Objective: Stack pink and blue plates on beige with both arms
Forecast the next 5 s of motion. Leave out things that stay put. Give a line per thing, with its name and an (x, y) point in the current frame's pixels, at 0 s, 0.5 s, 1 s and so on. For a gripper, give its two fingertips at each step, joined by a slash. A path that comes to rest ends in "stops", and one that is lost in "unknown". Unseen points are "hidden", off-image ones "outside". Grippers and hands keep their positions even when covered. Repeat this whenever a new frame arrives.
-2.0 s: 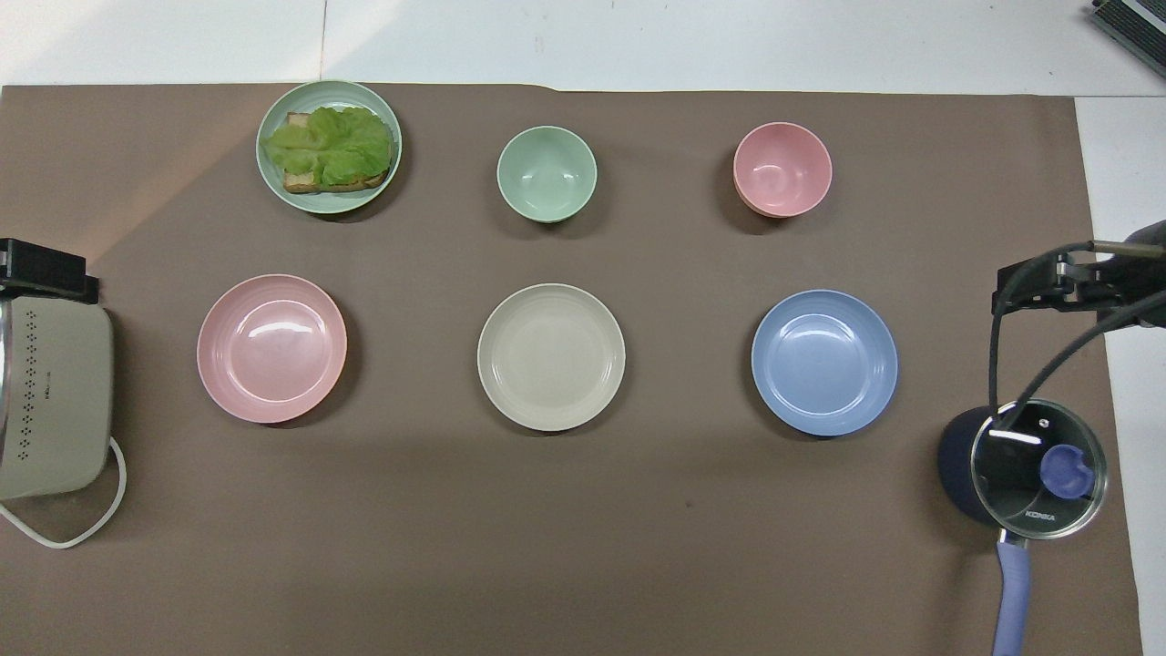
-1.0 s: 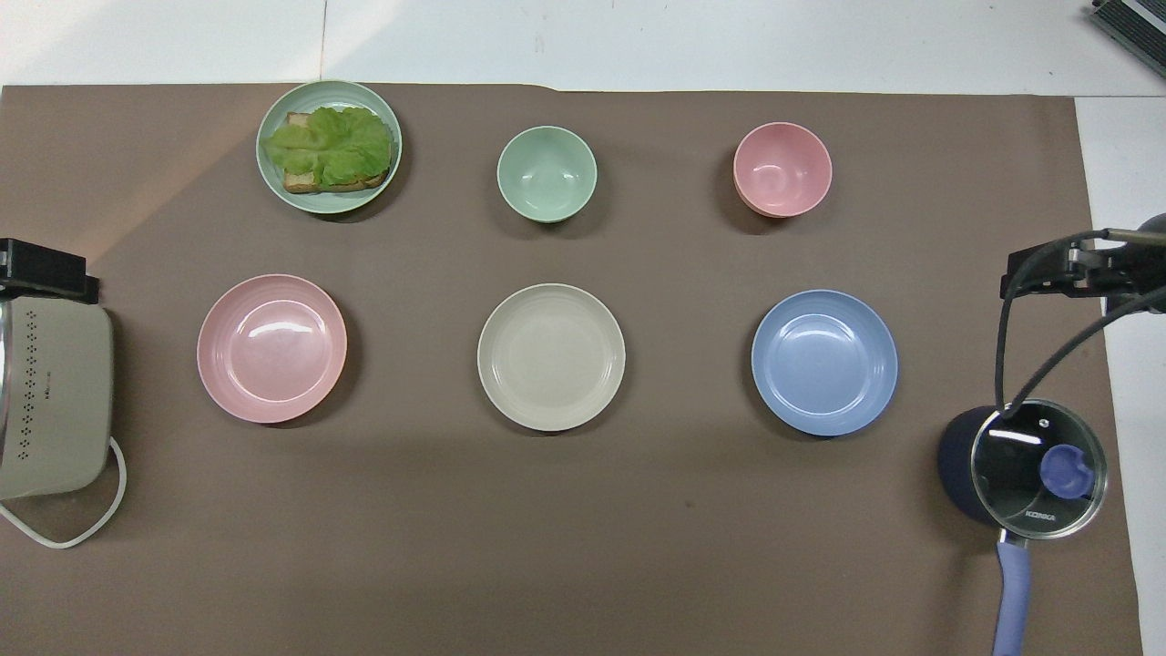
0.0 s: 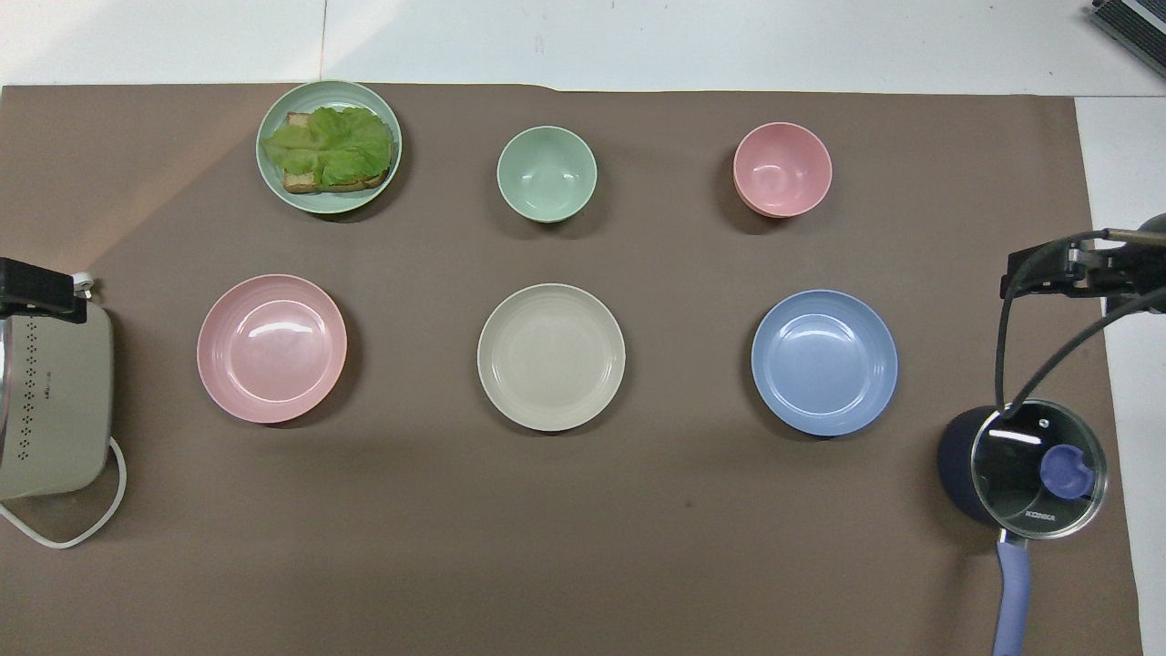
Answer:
pink plate: (271, 348) (271, 348) (271, 348) (271, 348) (272, 349) (273, 350) (335, 348) (477, 356) (543, 354) stops
robot's left gripper: (73, 310)/outside (161, 334)/(82, 350) (217, 350)/(148, 363) (235, 362)/(169, 378) (221, 372)/(198, 377) (195, 362)/(191, 363) (238, 354)/(234, 355) (401, 377)/(398, 379) (477, 373)/(474, 374) (492, 357)/(451, 372) (346, 297)/(276, 319)

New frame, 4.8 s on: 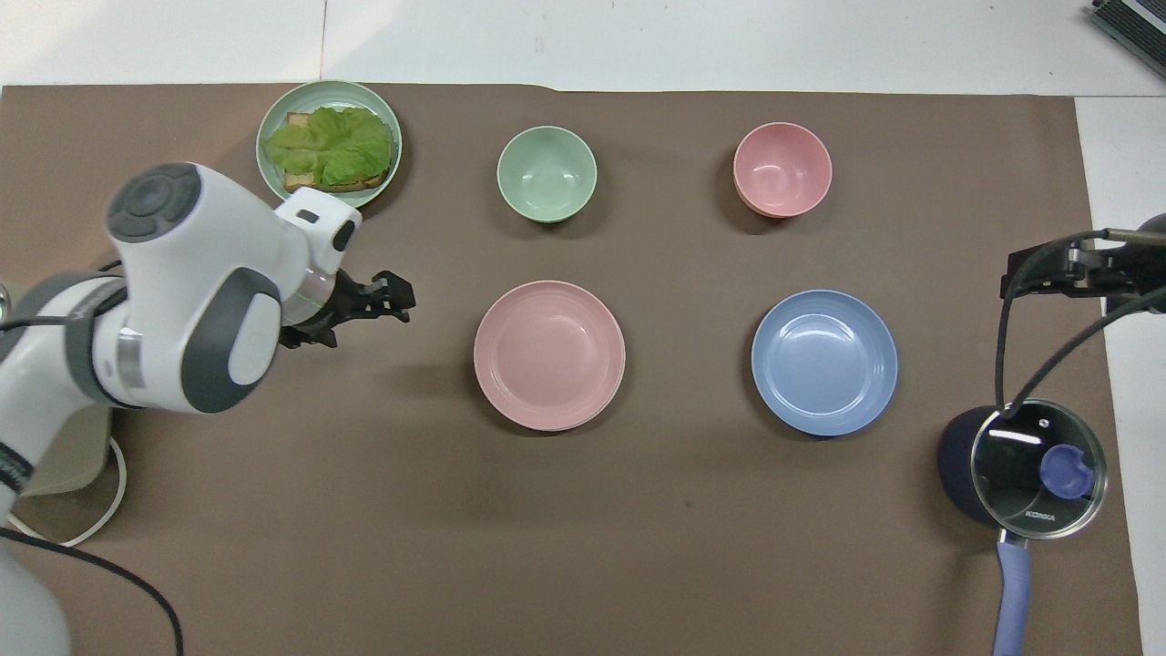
robot's left gripper: (410, 315)/(344, 339) (236, 295)/(159, 309) (169, 281)/(74, 293) (144, 280)/(43, 292) (136, 280)/(36, 294) (136, 280)/(36, 294) (137, 280)/(37, 294) (138, 280)/(37, 294) (141, 280)/(41, 293) (122, 279)/(21, 295) (118, 280)/(18, 296)

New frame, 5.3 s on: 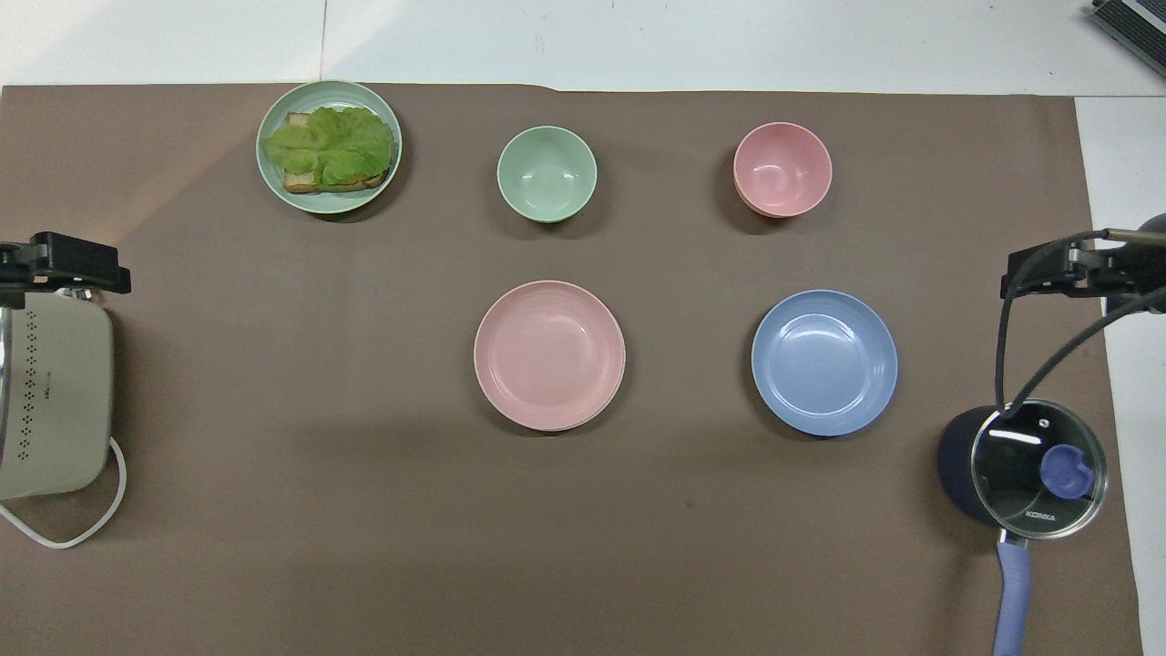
blue plate: (824, 363) (824, 363) (824, 363) (824, 363) (824, 363) (821, 362) (797, 357) (690, 348) (579, 358) (555, 361) (550, 355)
robot's right gripper: (1109, 303)/(1010, 287) (1111, 303)/(1012, 287) (1077, 290)/(986, 276) (957, 326)/(888, 317) (934, 362)/(881, 352) (895, 372)/(863, 365) (879, 364)/(877, 364) (768, 356)/(765, 355) (640, 379)/(637, 378) (624, 367)/(621, 367) (646, 352)/(604, 342)

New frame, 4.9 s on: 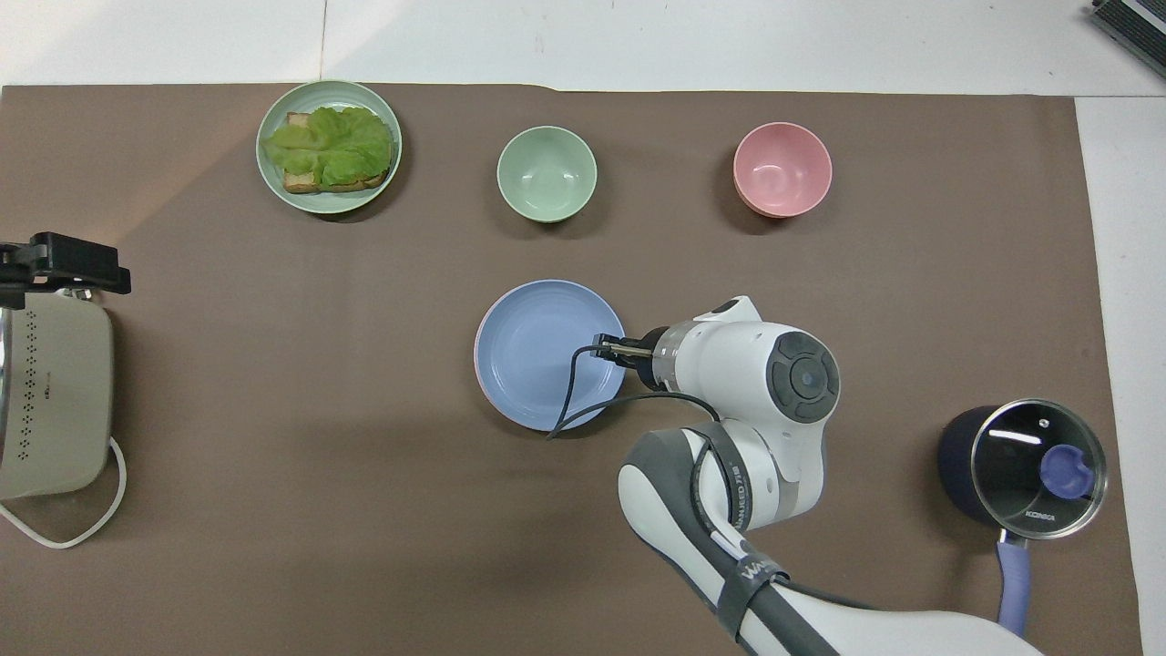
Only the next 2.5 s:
robot's right gripper: (637, 357)/(604, 349) (813, 317)/(748, 298) (1058, 316)/(970, 297) (1155, 302)/(1046, 283) (1138, 305)/(1030, 290) (1137, 338)/(1028, 324)

